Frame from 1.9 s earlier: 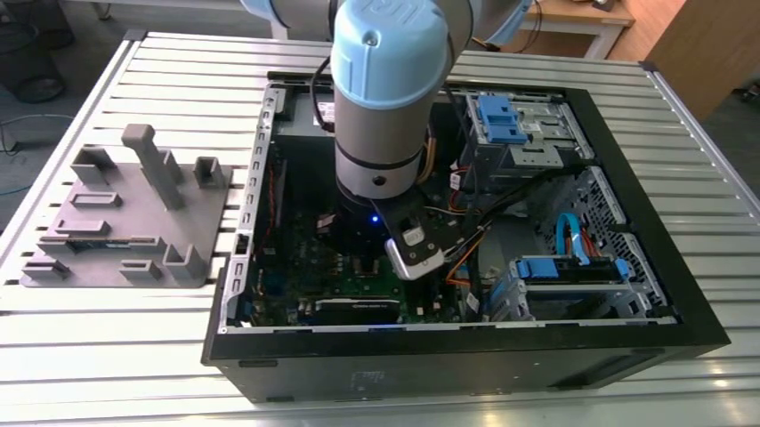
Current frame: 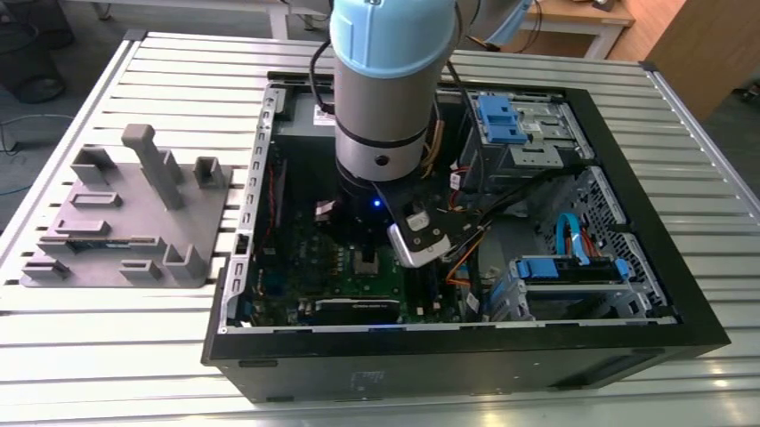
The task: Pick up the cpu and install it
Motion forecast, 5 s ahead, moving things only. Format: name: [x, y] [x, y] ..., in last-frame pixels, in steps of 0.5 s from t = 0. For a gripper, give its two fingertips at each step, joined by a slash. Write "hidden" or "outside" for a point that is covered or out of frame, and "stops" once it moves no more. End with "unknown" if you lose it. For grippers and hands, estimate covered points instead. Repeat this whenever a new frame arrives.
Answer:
gripper: [379, 272]/[376, 272] [379, 269]/[376, 269] [379, 269]/[376, 269] [380, 269]/[377, 269] [383, 268]/[380, 268] [388, 268]/[385, 268] [390, 268]/[387, 268] [391, 267]/[388, 267] stops

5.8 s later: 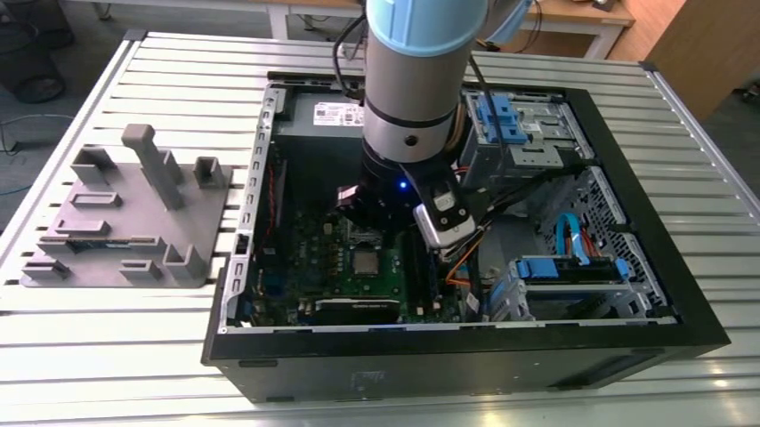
gripper: [397, 257]/[395, 257] [401, 253]/[399, 253] [404, 248]/[401, 248] [406, 243]/[403, 243] [407, 239]/[405, 239] stops

